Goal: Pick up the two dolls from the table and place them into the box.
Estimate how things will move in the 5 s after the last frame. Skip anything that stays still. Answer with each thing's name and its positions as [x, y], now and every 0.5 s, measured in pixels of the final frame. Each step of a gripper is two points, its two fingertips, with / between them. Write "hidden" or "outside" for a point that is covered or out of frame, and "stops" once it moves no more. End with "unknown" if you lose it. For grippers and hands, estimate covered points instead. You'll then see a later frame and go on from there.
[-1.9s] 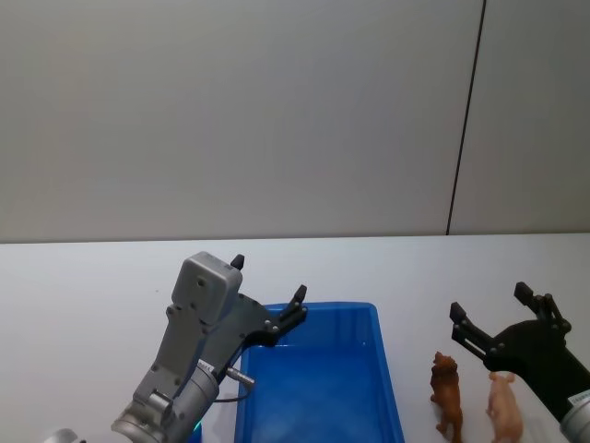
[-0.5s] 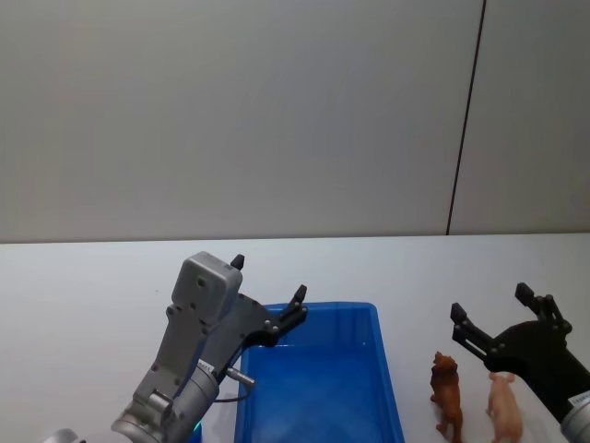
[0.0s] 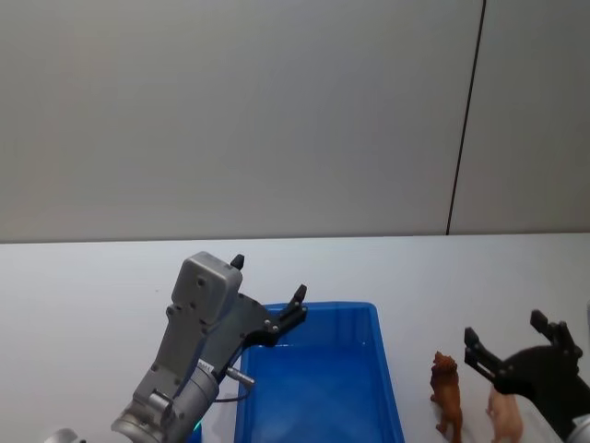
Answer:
pink toy pig: [504, 409] [504, 409] [504, 409] [504, 409] [508, 405] [501, 371] [472, 337] [397, 326] [306, 391] [282, 409] [279, 410]
right gripper: [468, 329]/[536, 312] [483, 369]/[550, 353] [490, 400]/[555, 386] [484, 413]/[536, 402] [492, 413]/[523, 406] [484, 379]/[516, 371] [455, 347]/[487, 339] [382, 336]/[413, 327] [338, 346]/[381, 321] [355, 349]/[410, 321] [397, 350]/[459, 327]

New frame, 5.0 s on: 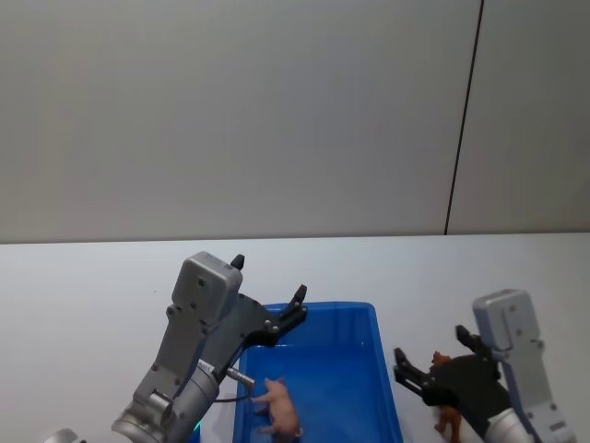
brown toy lion: [446, 395] [446, 395] [446, 395] [438, 371] [429, 348] [420, 324] [338, 353] [292, 370] [284, 373] stops
left gripper: [241, 257]/[303, 287] [241, 257]/[303, 287] [241, 257]/[303, 287] [241, 257]/[303, 287] [241, 257]/[303, 287] [241, 257]/[303, 287] [241, 257]/[303, 287] [241, 257]/[303, 287] [241, 257]/[303, 287] [227, 265]/[291, 295] [194, 288]/[260, 316]
right gripper: [397, 350]/[459, 327] [426, 368]/[489, 349] [419, 390]/[477, 373] [416, 373]/[463, 356] [414, 355]/[450, 339] [412, 337]/[437, 322] [355, 337]/[393, 317] [346, 342]/[399, 319] [390, 345]/[453, 326] [430, 344]/[497, 330] [445, 345]/[514, 333]

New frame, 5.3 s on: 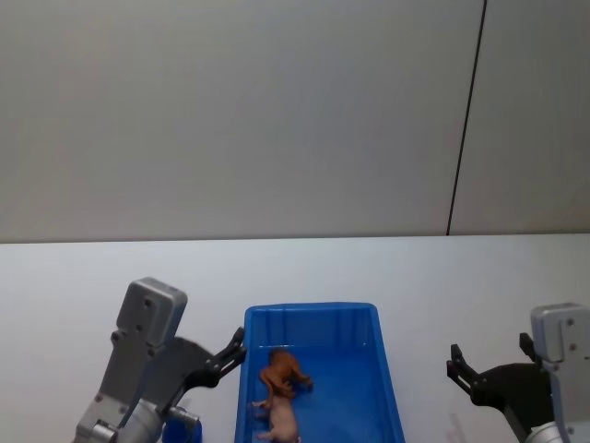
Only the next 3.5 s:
round blue toy: [183, 429] [183, 429] [183, 429] [182, 429] [180, 427] [181, 409] [192, 359] [237, 319]
left gripper: [173, 301]/[242, 329] [152, 332]/[221, 356] [131, 363]/[200, 384] [142, 381]/[196, 396] [161, 390]/[193, 399] [170, 375]/[191, 382] [183, 325]/[200, 331] [229, 282]/[250, 291]

